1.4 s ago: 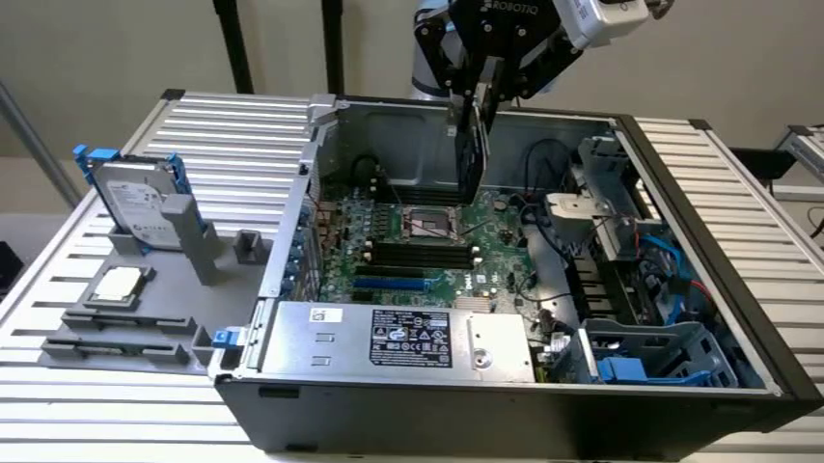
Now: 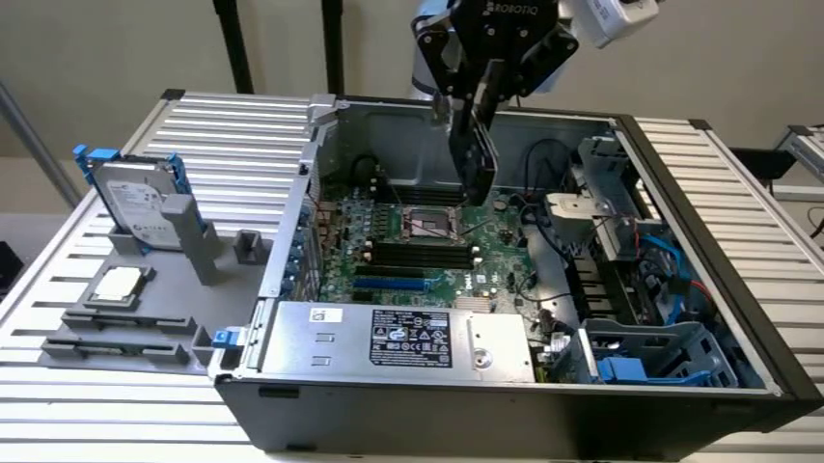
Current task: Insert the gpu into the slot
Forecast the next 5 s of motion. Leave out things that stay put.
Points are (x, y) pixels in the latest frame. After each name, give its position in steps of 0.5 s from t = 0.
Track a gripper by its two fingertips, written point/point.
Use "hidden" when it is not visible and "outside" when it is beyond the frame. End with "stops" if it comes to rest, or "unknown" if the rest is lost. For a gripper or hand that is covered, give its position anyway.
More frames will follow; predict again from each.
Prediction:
gripper: (476, 126)/(459, 126) (475, 128)/(459, 129) (474, 129)/(459, 131) (473, 131)/(459, 134) (473, 133)/(460, 137) (474, 135)/(461, 140) (474, 137)/(462, 143) (474, 140)/(464, 146) (474, 142)/(465, 150) (473, 146)/(465, 154) (471, 151)/(465, 160)

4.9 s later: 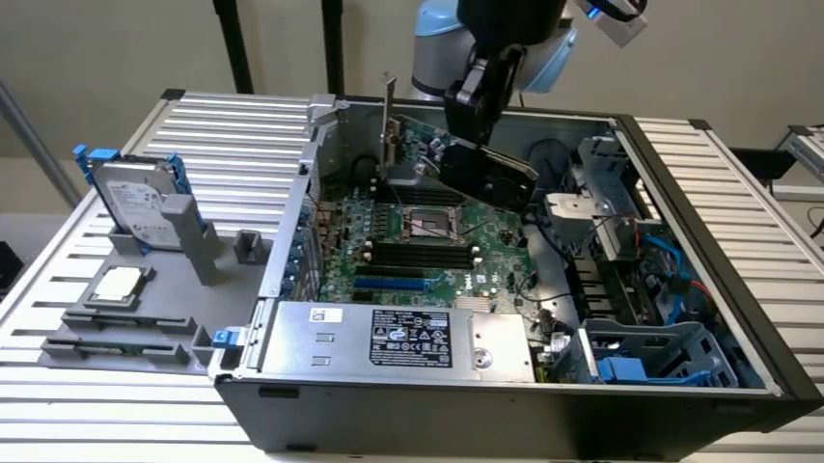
graphics card with black cooler: (465, 168) (463, 173) (461, 177) (460, 181) (457, 187) (451, 193) (441, 199) (432, 206) (424, 212) (418, 219) (412, 226)
gripper: (471, 150)/(465, 159) (469, 155)/(464, 164) (467, 160)/(464, 169) (465, 165)/(463, 175) (464, 170)/(463, 181) (459, 177)/(460, 187) (448, 183)/(449, 193) (438, 189)/(439, 200) (432, 196)/(432, 207) (426, 204)/(427, 215) (421, 212)/(422, 223)

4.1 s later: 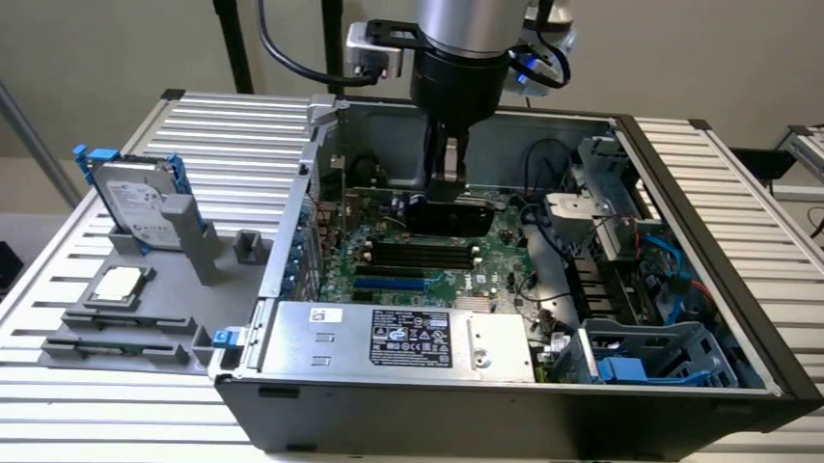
graphics card with black cooler: (422, 213) (416, 221) (411, 228) (405, 235) (399, 242) (395, 247) (394, 250) (393, 252) stops
gripper: (430, 198)/(431, 208) (425, 205)/(426, 216) (420, 214)/(420, 225) (413, 221)/(414, 233) (408, 227)/(408, 238) (404, 232)/(404, 244) (404, 237)/(404, 248) stops

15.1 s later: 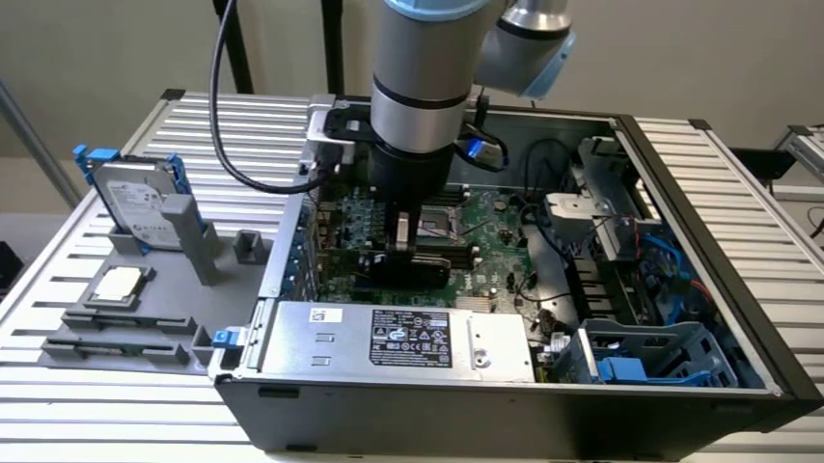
gripper: (396, 245)/(395, 261) (396, 232)/(395, 248) (391, 224)/(390, 239) (377, 230)/(377, 232) (363, 230)/(362, 230) (350, 229)/(349, 229) (339, 228)/(339, 229) (336, 231)/(336, 231) (333, 232)/(333, 232) stops

